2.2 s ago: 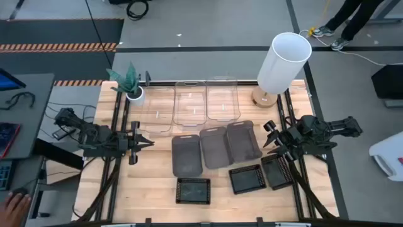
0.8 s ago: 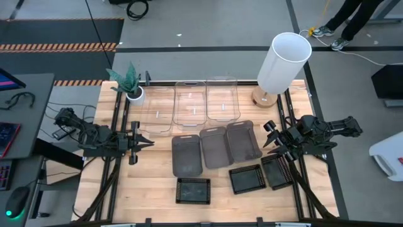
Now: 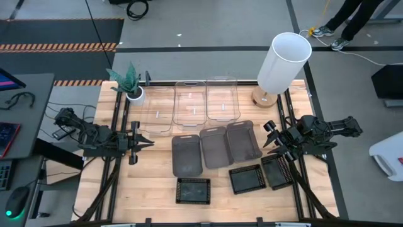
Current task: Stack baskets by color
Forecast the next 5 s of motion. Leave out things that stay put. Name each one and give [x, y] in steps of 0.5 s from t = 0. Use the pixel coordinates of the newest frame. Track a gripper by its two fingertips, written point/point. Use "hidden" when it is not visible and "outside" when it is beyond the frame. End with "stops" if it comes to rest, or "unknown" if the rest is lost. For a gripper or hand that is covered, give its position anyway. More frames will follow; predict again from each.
robot's right gripper: [267, 153]/[263, 147] [267, 137]/[265, 131] [259, 110]/[259, 106] [257, 114]/[256, 110] [242, 117]/[243, 113] [231, 118]/[233, 114] [215, 117]/[217, 112] [199, 118]/[202, 110] [188, 124]/[189, 114] [183, 130]/[184, 120] [184, 130]/[185, 122]

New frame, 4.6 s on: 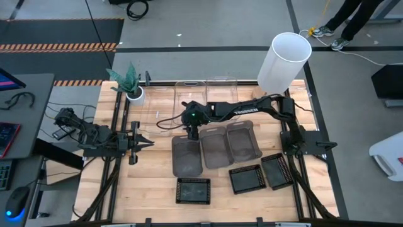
clear plastic basket: [190, 104] [190, 104] [190, 104] [190, 104] [191, 104] [191, 102] [191, 97] [191, 89] [195, 84] [208, 86] [223, 89]
robot's right gripper: [183, 129]/[184, 120] [184, 130]/[185, 122] [183, 129]/[184, 122] [187, 127]/[187, 121] [193, 127]/[193, 122] [194, 125]/[194, 125] [194, 121]/[194, 121] [194, 114]/[194, 114] [199, 111]/[199, 111] [211, 114]/[211, 114] [226, 116]/[226, 116]

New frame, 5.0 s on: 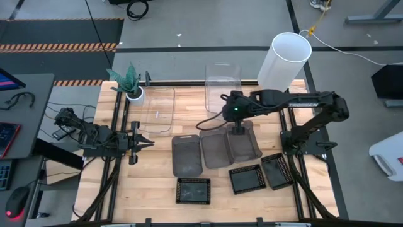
robot's right gripper: [226, 116]/[226, 116] [229, 116]/[229, 116] [229, 113]/[229, 113] [230, 111]/[230, 110] [228, 112]/[228, 110] [227, 113]/[227, 112] [228, 112]/[228, 111] [228, 111]/[228, 110] [227, 110]/[227, 108] [228, 109]/[228, 107] [228, 113]/[228, 112]

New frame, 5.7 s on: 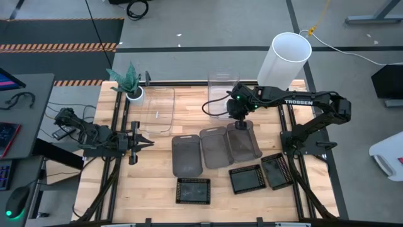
robot's right gripper: [229, 118]/[229, 116] [225, 117]/[225, 112] [204, 112]/[205, 107] [212, 123]/[212, 117] [207, 136]/[207, 130] [208, 149]/[207, 143] [212, 166]/[212, 159] [216, 166]/[215, 160] [219, 169]/[218, 160] [217, 169]/[217, 159] [216, 172]/[216, 162]

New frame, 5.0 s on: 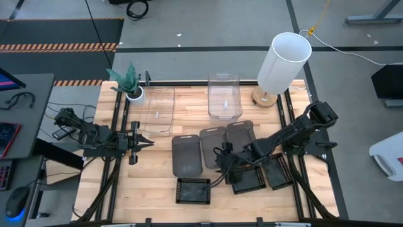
gray translucent basket: [216, 148] [216, 148] [216, 148] [216, 149] [217, 149] [217, 149] [217, 149] [219, 148] [222, 147] [229, 146] [247, 140]
robot's right gripper: [216, 172]/[216, 162] [220, 170]/[219, 161] [220, 168]/[220, 164] [221, 169]/[221, 169] [219, 172]/[218, 169] [217, 172]/[216, 166] [220, 171]/[219, 164] [221, 170]/[221, 169] [220, 172]/[220, 171] [233, 169]/[233, 169] [252, 163]/[252, 163]

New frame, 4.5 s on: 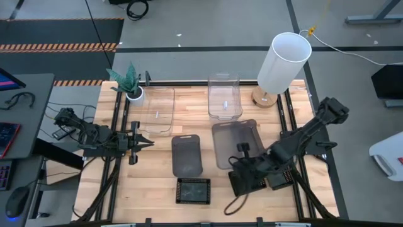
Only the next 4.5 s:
gray translucent basket: [229, 146] [247, 140] [250, 137] [249, 142] stops
robot's right gripper: [233, 169]/[233, 169] [252, 163]/[252, 163] [257, 159]/[257, 159] [254, 163]/[253, 161] [245, 162]/[244, 158] [225, 165]/[225, 161] [237, 169]/[237, 165] [250, 185]/[251, 180] [269, 192]/[271, 188] [272, 189]/[275, 185]

